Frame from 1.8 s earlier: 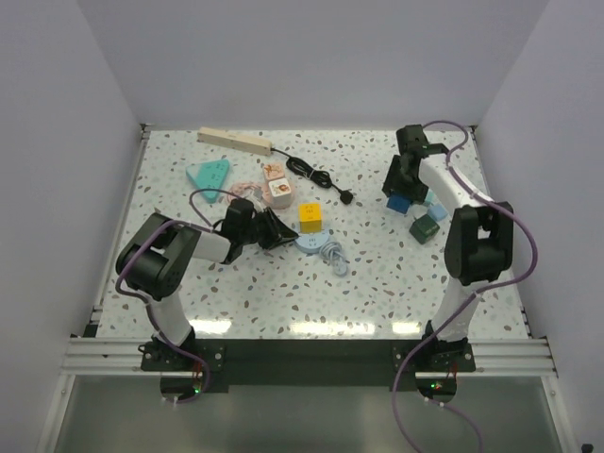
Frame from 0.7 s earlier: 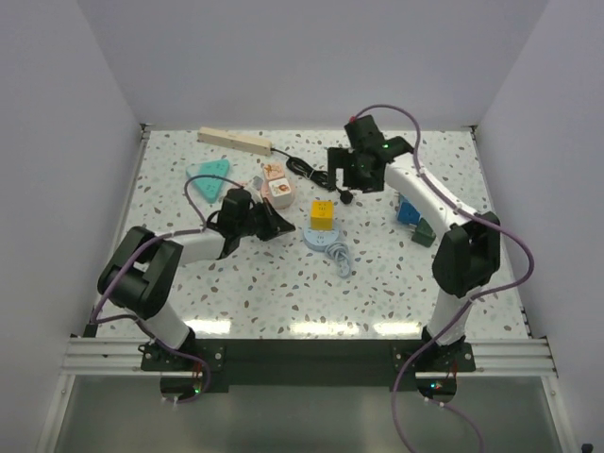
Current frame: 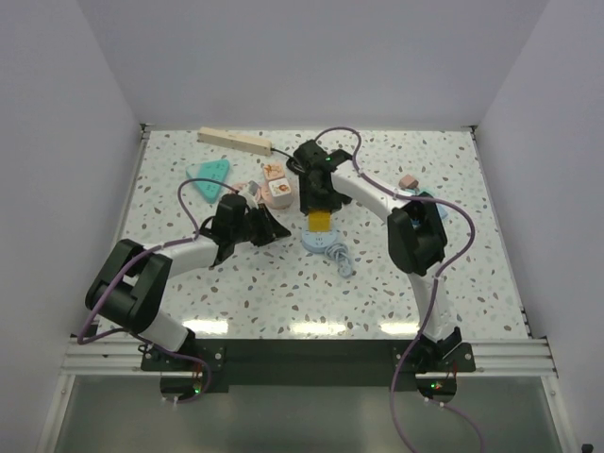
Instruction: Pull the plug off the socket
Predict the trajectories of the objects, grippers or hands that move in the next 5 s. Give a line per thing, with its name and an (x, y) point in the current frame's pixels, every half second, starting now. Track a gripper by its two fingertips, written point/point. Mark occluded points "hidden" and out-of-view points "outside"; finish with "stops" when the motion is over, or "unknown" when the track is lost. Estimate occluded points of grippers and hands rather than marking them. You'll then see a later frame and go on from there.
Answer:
yellow cube plug: (320, 218) (313, 224) (317, 220) (326, 219) (334, 224) (359, 208) (406, 186) (416, 183) stops
round light blue socket: (319, 239) (310, 246) (312, 244) (320, 243) (326, 246) (324, 244) (319, 184) (253, 145) (210, 139) (210, 149) (210, 156)
robot's left gripper: (286, 234)/(289, 233) (291, 240)/(303, 234) (301, 238)/(307, 234) (308, 238)/(314, 235) (314, 243)/(319, 240) (311, 243)/(316, 240) (316, 190)/(320, 188) (224, 133)/(226, 127) (202, 149)/(205, 142) (193, 171)/(203, 152) (183, 169)/(197, 148)
robot's right gripper: (309, 214)/(328, 213) (299, 220)/(319, 220) (303, 211)/(322, 215) (316, 211)/(335, 215) (324, 221)/(342, 225) (343, 193)/(362, 197) (412, 175)/(429, 185) (410, 174)/(427, 184) (405, 173)/(429, 187) (362, 139)/(391, 148) (272, 193)/(300, 185)

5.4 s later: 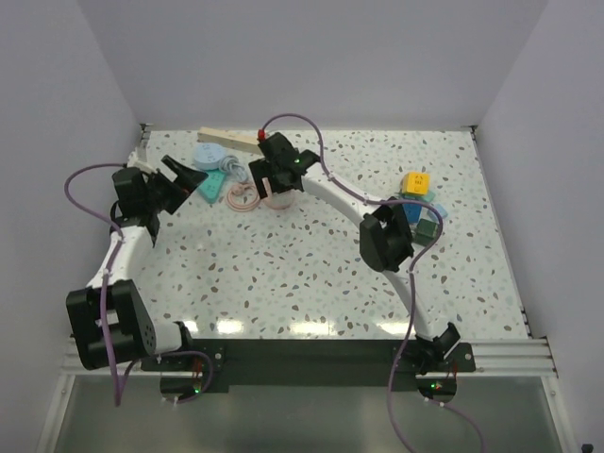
round pink socket: (278, 194) (280, 200) (314, 231) (312, 241) (315, 241) (319, 239) (320, 239) (323, 243) (322, 248) stops
white cube plug: (280, 193) (284, 197) (321, 227) (320, 238) (323, 238) (327, 235) (328, 234) (342, 229) (369, 211) (385, 195) (385, 202)
pink cube plug: (274, 176) hidden (316, 212) (315, 221) (317, 223) hidden (321, 218) (323, 222) (321, 227) stops
robot's left gripper: (189, 193)/(206, 175) (215, 217)/(233, 202) (263, 236)/(281, 224) (289, 239)/(306, 227) (297, 237)/(305, 231) (301, 230)/(308, 225) (299, 230)/(306, 226) (299, 233)/(305, 229) (290, 236)/(290, 236) stops
robot's right gripper: (265, 192)/(293, 182) (273, 196)/(291, 191) (307, 221)/(325, 225) (306, 233)/(324, 237) (307, 232)/(325, 236) (315, 226)/(334, 228) (315, 228)/(335, 230) (320, 230)/(338, 234) (364, 191)/(384, 196) (379, 186)/(397, 191) (379, 181)/(407, 189)

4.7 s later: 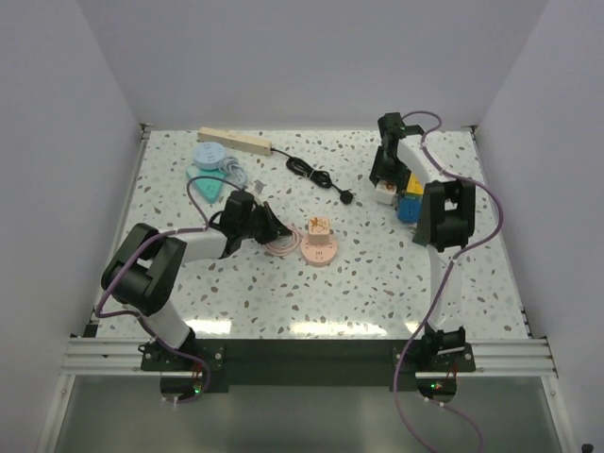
round pink socket: (319, 250) (319, 250) (319, 250) (319, 250) (314, 244) (308, 238) (305, 237) (309, 234) (312, 234) (300, 220) (257, 162)
white cube plug: (385, 192) (385, 211) stops
pink cube plug: (319, 230) (319, 230) (319, 230) (319, 230) (317, 224) (314, 220) (314, 220) (320, 217) (323, 220) (365, 186) (390, 178)
robot's left gripper: (290, 232)/(290, 232) (290, 232)/(290, 232) (288, 231)/(289, 231) (284, 236)/(287, 234) (290, 240)/(302, 235) (291, 245)/(304, 239) (301, 238)/(306, 235) (302, 235)/(308, 232) (306, 233)/(312, 231) (292, 225)/(298, 222) (257, 159)/(263, 155)
robot's right gripper: (380, 186)/(398, 190) (375, 164)/(405, 172) (304, 206)/(336, 204) (308, 236)/(330, 234) (305, 228)/(325, 230) (302, 213)/(319, 221) (300, 218)/(317, 226) (308, 213)/(324, 222) (311, 216)/(327, 225) (358, 174)/(373, 184) (380, 176)/(397, 184)

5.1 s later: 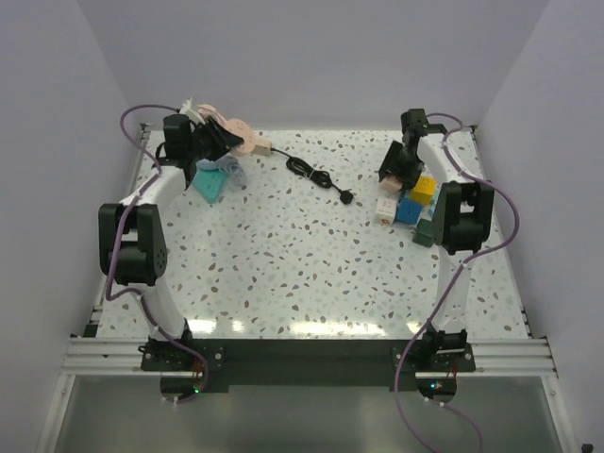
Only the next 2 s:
round pink socket: (239, 137) (234, 149) (238, 145) stops
pink cube plug: (392, 182) (393, 183) (388, 181) (379, 173) (379, 173)
robot's left gripper: (236, 145)/(242, 140) (220, 155)/(230, 146) (207, 149)/(226, 134) (205, 161)/(226, 154) (209, 173)/(230, 170)
robot's right gripper: (383, 181)/(399, 189) (384, 180)/(403, 188) (390, 150)/(419, 164) (392, 190)/(421, 201) (419, 208)/(451, 220)

